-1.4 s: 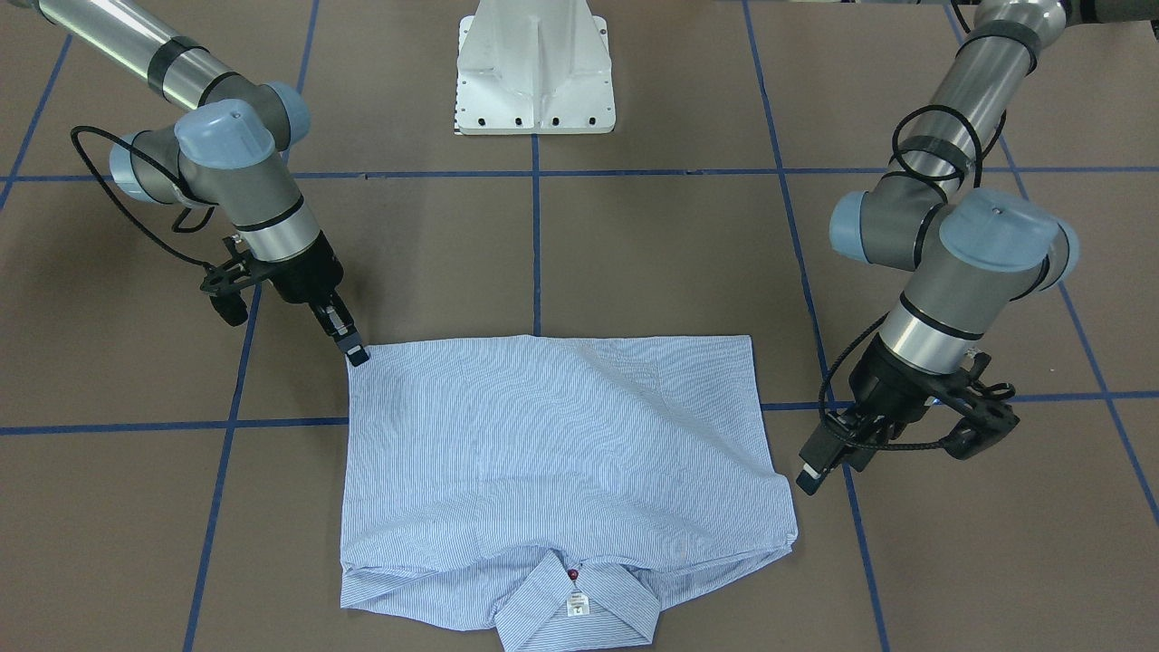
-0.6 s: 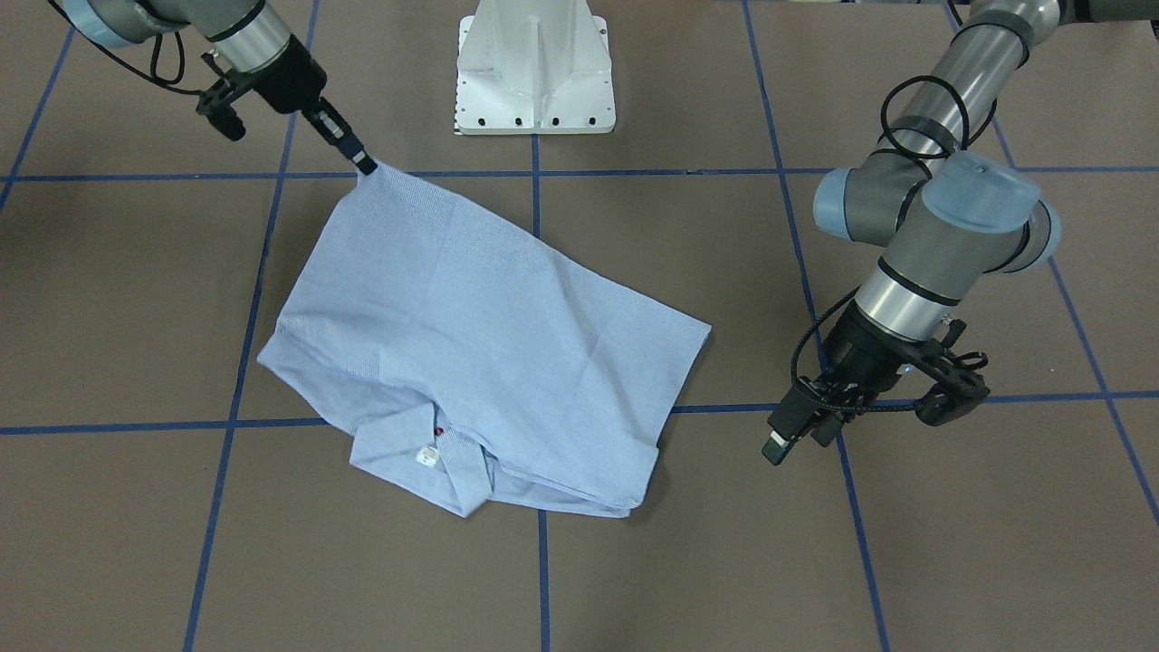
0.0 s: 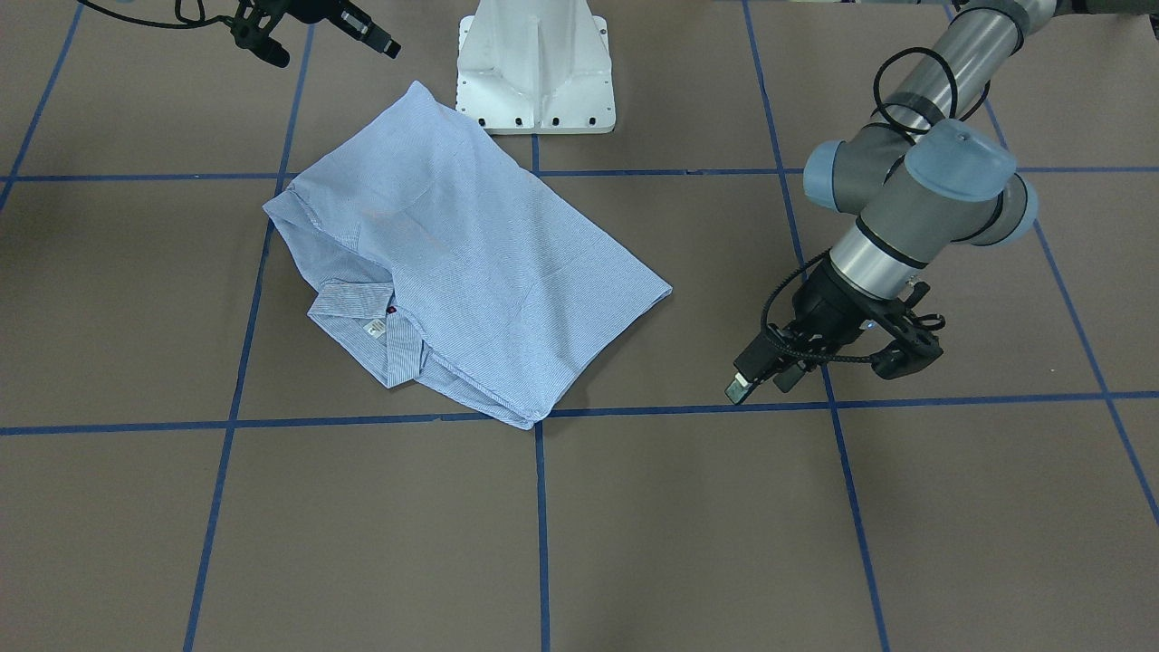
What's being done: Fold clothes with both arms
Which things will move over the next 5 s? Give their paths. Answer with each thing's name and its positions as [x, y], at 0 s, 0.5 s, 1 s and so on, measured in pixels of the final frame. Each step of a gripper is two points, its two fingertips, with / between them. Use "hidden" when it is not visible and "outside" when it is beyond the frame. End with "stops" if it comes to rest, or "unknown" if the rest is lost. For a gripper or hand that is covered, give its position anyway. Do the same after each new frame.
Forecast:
light blue striped shirt: [455, 259] [455, 259] [455, 259] [455, 259] [455, 259] [469, 276] [504, 319] [536, 357] stops
robot's left gripper: [776, 390]/[732, 400] [713, 312]/[675, 322] [676, 286]/[643, 298] [671, 285]/[643, 296] [662, 291]/[652, 296] [662, 301]/[662, 301] [690, 410]/[689, 410] [711, 528]/[690, 537] [754, 516]/[695, 542] [761, 473]/[705, 492] [762, 466]/[707, 484]
robot's right gripper: [398, 55]/[382, 44] [378, 170]/[353, 144] [348, 281]/[324, 255] [349, 294]/[325, 269] [351, 296]/[327, 270] [348, 303]/[324, 276] [345, 307]/[321, 280] [348, 314]/[325, 287] [398, 298]/[370, 276] [461, 249]/[427, 230] [488, 218]/[451, 201]

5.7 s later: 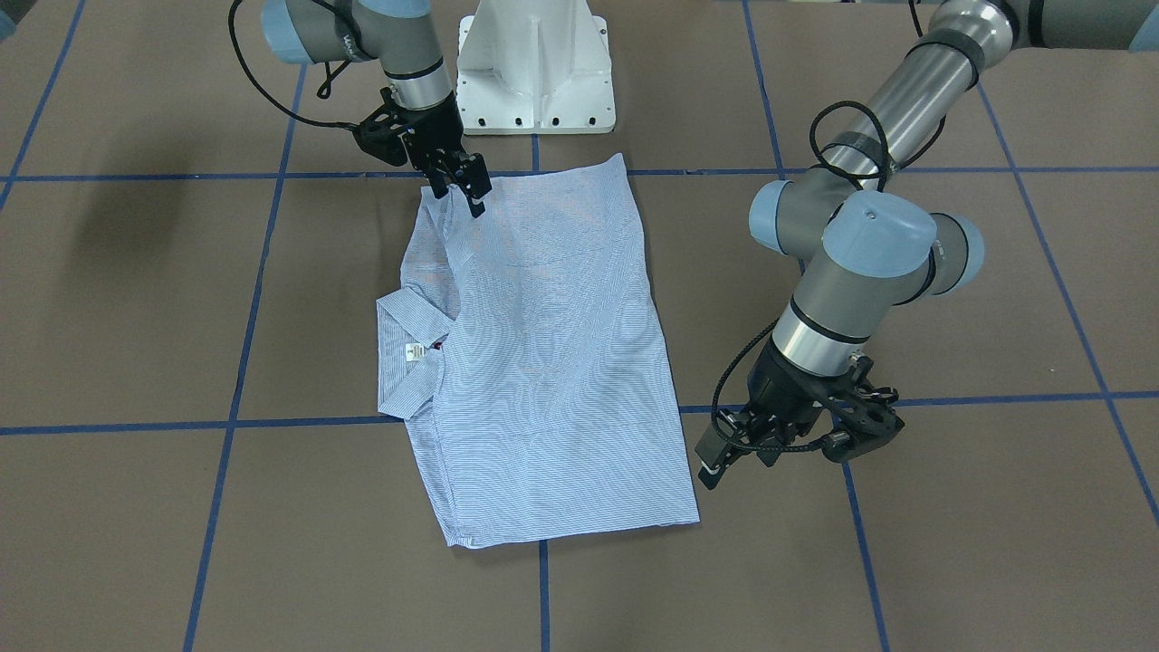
robot's right gripper: [479, 216]/[444, 198] [472, 216]/[448, 204] [460, 210]/[460, 210] [447, 195]/[447, 195] [429, 198]/[429, 197] [426, 199]/[418, 195] [441, 199]/[409, 178] [447, 195]/[416, 174] [444, 201]/[416, 181] [443, 205]/[417, 185] [437, 204]/[428, 196]

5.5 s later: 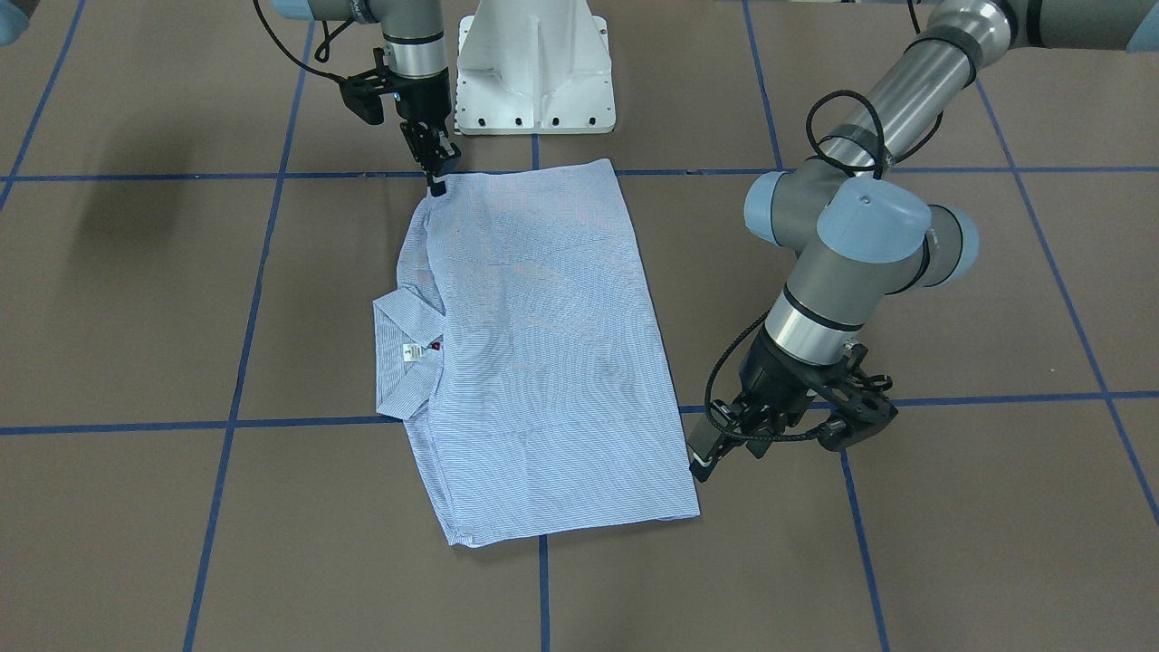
robot's left gripper: [751, 455]/[698, 475] [727, 381]/[684, 399] [678, 246]/[647, 260] [642, 174]/[616, 189] [633, 159]/[608, 174] [624, 152]/[601, 166] [619, 154]/[600, 168] [618, 160]/[601, 172] [606, 165]/[605, 166] [606, 160]/[606, 160] [605, 152]/[604, 152]
robot's right gripper: [439, 196]/[439, 195] [448, 189]/[448, 189] [454, 182]/[454, 181] [451, 182]/[451, 181] [451, 182]/[451, 181] [450, 182]/[450, 182] [449, 183]/[448, 182] [449, 183]/[449, 182] [449, 182]/[449, 182] [450, 181]/[449, 181] [454, 174]/[454, 173]

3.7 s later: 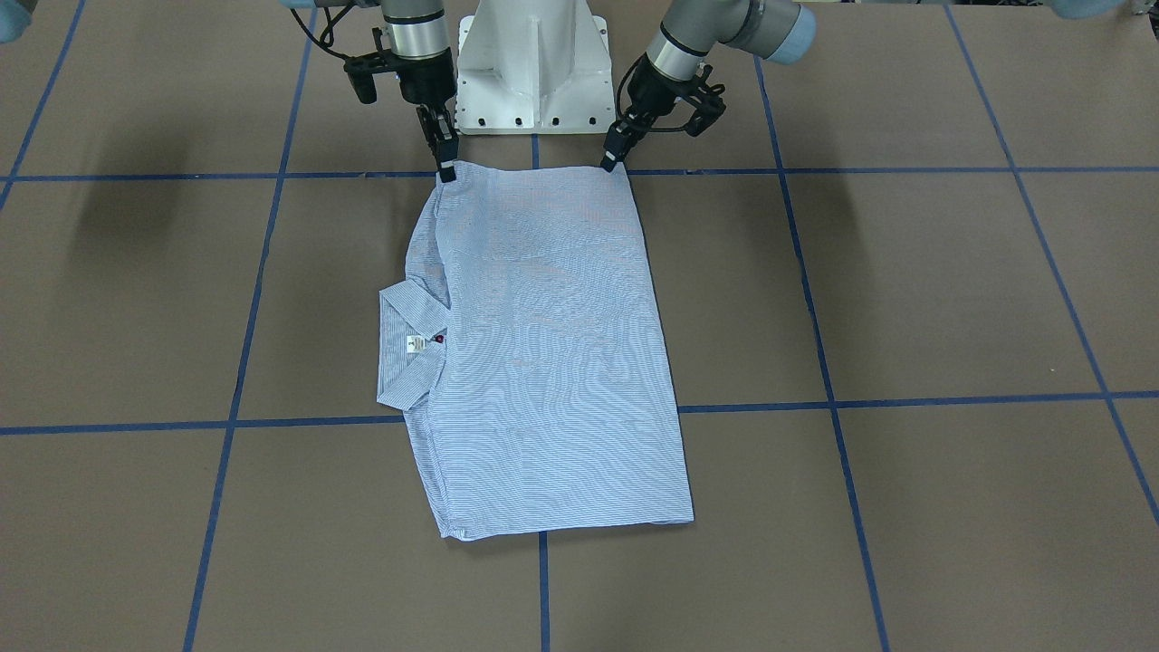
light blue striped shirt: [540, 353] [540, 351] [540, 349] [539, 345] [533, 326] [528, 306] [529, 316] [535, 351] [536, 364] [535, 372] [535, 381]
robot's left gripper: [612, 165]/[604, 170] [604, 162]/[604, 162] [606, 159]/[606, 159] [604, 139]/[604, 139] [604, 90]/[604, 90] [620, 95]/[620, 95] [651, 200]/[651, 200] [676, 301]/[675, 301] [668, 370]/[668, 370] [671, 410]/[671, 411] [726, 442]/[699, 467]
robot's right gripper: [449, 183]/[449, 182] [449, 181]/[449, 181] [451, 179]/[451, 179] [457, 167]/[456, 166] [442, 124]/[442, 124] [415, 127]/[415, 127] [411, 242]/[411, 241] [425, 350]/[425, 349] [454, 412]/[454, 411] [463, 461]/[462, 460] [446, 520]/[438, 483]

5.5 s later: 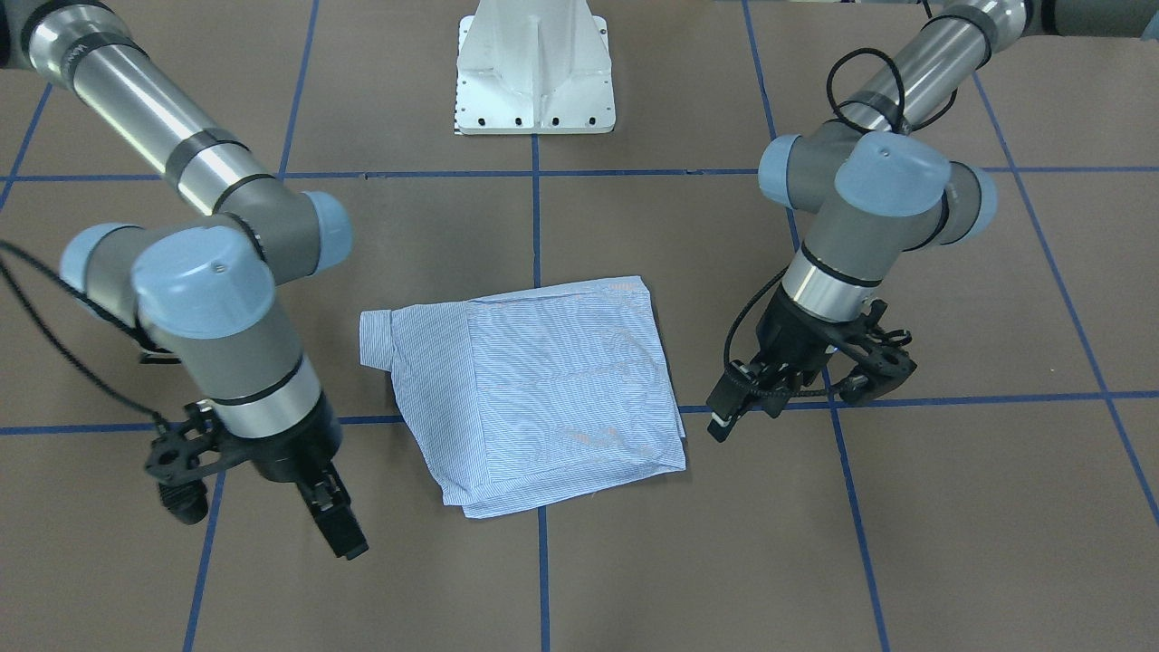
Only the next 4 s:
robot's left gripper: [767, 417]/[716, 437] [908, 367]/[839, 355] [1126, 343]/[1042, 314] outside/[1147, 279] outside outside stops
robot's right gripper: [357, 551]/[329, 492] [108, 521]/[52, 490] outside outside outside outside outside outside outside

